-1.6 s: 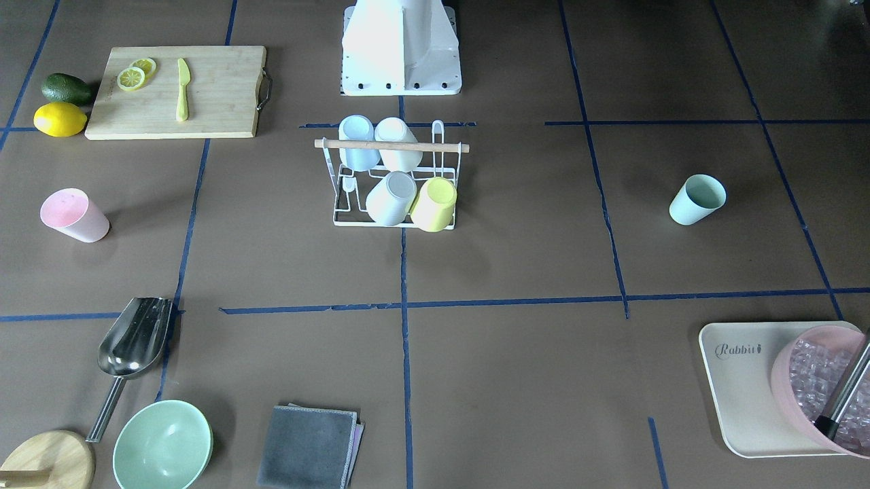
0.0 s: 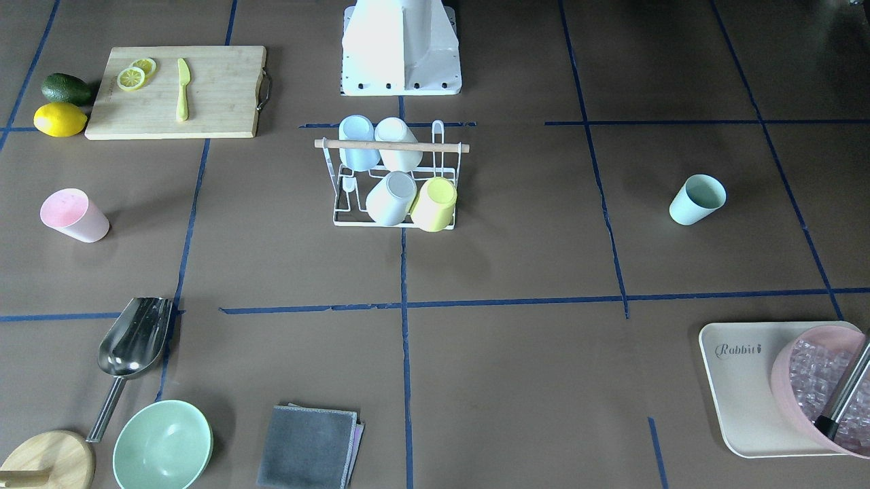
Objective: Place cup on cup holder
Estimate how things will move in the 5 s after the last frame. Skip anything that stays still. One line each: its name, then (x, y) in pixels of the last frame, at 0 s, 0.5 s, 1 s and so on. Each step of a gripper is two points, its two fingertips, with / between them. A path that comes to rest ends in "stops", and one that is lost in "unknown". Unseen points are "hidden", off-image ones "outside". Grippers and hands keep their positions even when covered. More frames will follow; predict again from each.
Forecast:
robot's left gripper: outside outside/(833, 167) (809, 185)/(752, 172) (737, 189)/(685, 176) (715, 193)/(667, 179) (725, 215)/(676, 200) (736, 230)/(686, 214) (735, 236)/(686, 221) (728, 236)/(681, 222) (721, 232)/(675, 221) (719, 224)/(674, 215)
robot's right gripper: outside outside (7, 222)/outside (45, 236)/outside (62, 253)/(11, 249) (83, 247)/(32, 245) (86, 238)/(37, 241) (101, 232)/(55, 236) (119, 223)/(75, 226) (122, 217)/(78, 221) (112, 212)/(77, 214)

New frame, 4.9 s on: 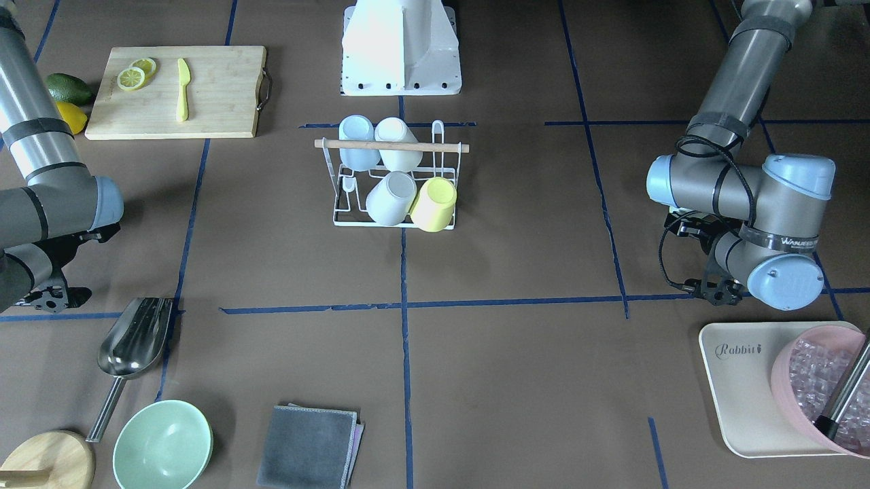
pink cup: hidden hidden hidden (26, 220) (22, 248) (19, 279) (19, 300) (28, 303) (36, 306) (59, 286) (109, 257)
mint green cup: hidden hidden hidden hidden hidden hidden (621, 196) (571, 192) (521, 188) (469, 129) (437, 87)
robot's left gripper: (719, 225)/(674, 216) (719, 215)/(674, 209) (715, 205)/(670, 200) (702, 199)/(669, 195) (704, 195)/(670, 191) (678, 192)/(643, 178) (635, 222)/(605, 196) (586, 243)/(559, 209) (534, 231)/(510, 194) (442, 149)/(423, 116) (430, 94)/(415, 63)
robot's right gripper: (114, 212)/(79, 215) (100, 214)/(64, 216) (82, 225)/(44, 228) (53, 234)/(12, 242) (42, 262)/(1, 275) (53, 288)/(12, 310) (69, 296)/(27, 327) (77, 301)/(37, 340) (83, 301)/(45, 343) (98, 284)/(60, 330) (157, 249)/(121, 296)

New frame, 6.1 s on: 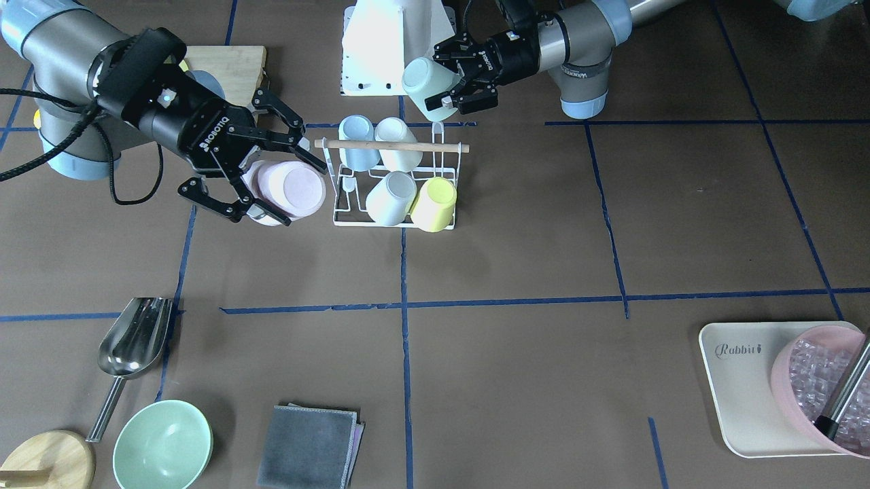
pink cup: (285, 190) (337, 183) (350, 179) (358, 176) (365, 173) (364, 174) (358, 180) (351, 186) stops
mint green cup: (431, 87) (430, 105) (433, 117) (438, 128) (442, 139) stops
robot's left gripper: (419, 109)/(407, 81) (419, 125)/(406, 98) (425, 136)/(412, 110) (438, 135)/(420, 99) (442, 128)/(423, 90) (468, 141)/(441, 101) (497, 185)/(457, 141) (560, 251)/(508, 202) (633, 274)/(569, 238) (694, 239)/(628, 221) (751, 208)/(688, 195)
robot's right gripper: (330, 176)/(296, 223) (375, 175)/(345, 215) (399, 166)/(375, 203) (405, 167)/(382, 201) (401, 165)/(379, 198) (398, 158)/(378, 190) (392, 153)/(371, 186) (386, 136)/(359, 181) (371, 150)/(341, 197) (340, 200)/(299, 247) (291, 233)/(240, 277)

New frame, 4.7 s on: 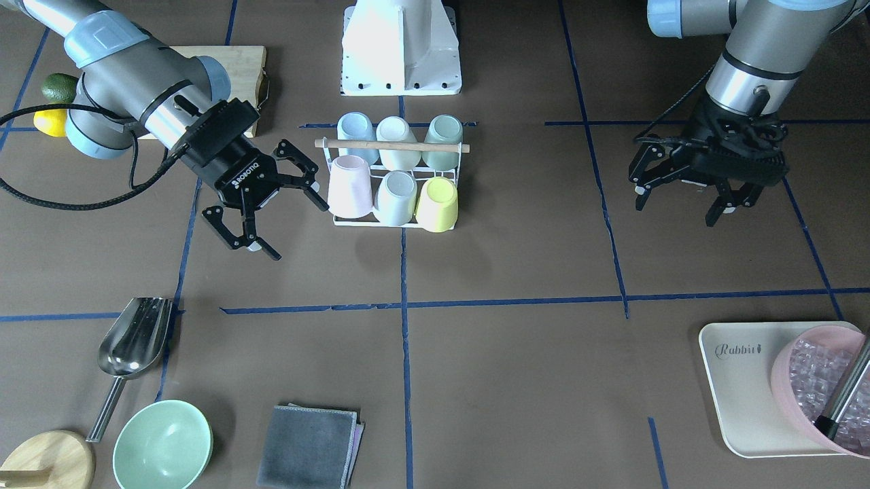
robot's left gripper: (705, 225)/(640, 210) (769, 208)/(707, 192) (828, 215)/(769, 203) outside/(839, 191) outside outside outside outside outside stops
robot's right gripper: (328, 213)/(284, 259) (274, 239)/(221, 281) (237, 242)/(179, 275) (223, 232)/(168, 261) (137, 250)/(77, 270) (9, 252)/outside outside outside outside outside outside

